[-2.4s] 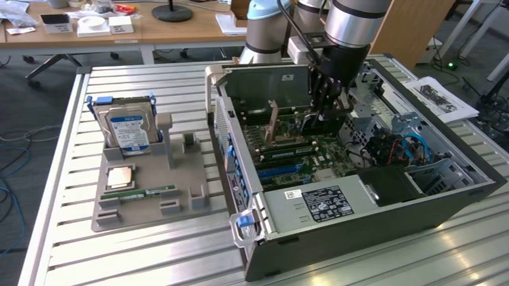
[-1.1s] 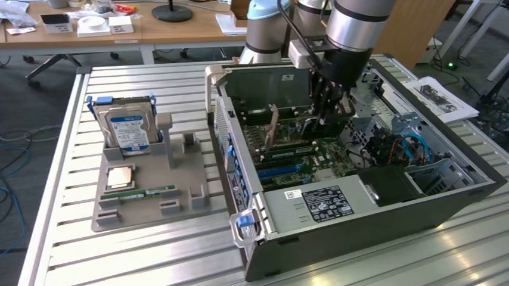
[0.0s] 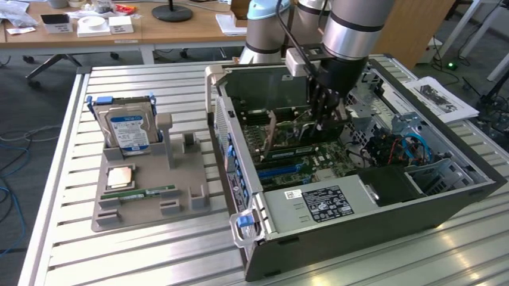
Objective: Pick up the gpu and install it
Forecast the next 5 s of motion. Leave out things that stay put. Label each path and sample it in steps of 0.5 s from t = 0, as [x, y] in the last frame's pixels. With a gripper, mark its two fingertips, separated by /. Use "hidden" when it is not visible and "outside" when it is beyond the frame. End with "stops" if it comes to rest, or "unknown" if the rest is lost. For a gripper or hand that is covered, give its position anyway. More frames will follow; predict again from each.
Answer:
graphics card: [304, 134] [303, 135] [302, 136] [300, 138] [299, 140] [298, 141] [297, 142] [296, 143] [295, 144] stops
gripper: [311, 128]/[315, 134] [311, 128]/[314, 135] [310, 129]/[313, 136] [309, 131]/[312, 137] [308, 133]/[311, 139] [307, 133]/[310, 140] [306, 134]/[309, 140] [305, 136]/[308, 142] [303, 137]/[306, 143] stops

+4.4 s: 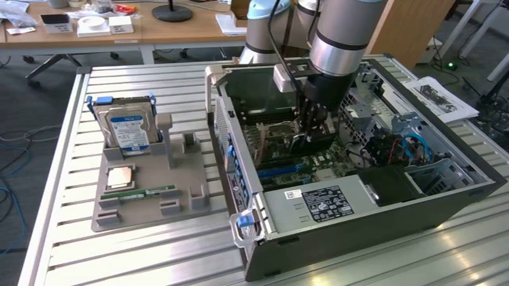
graphics card: [294, 145] [293, 146] [291, 147] [290, 148] [289, 149] [288, 150] [288, 151] [287, 152] stops
gripper: [302, 138]/[305, 145] [301, 139]/[304, 145] [299, 139]/[302, 145] [298, 141]/[301, 148] [296, 143]/[299, 149] [296, 144]/[299, 150] [296, 145]/[299, 152] [295, 146]/[298, 152] stops

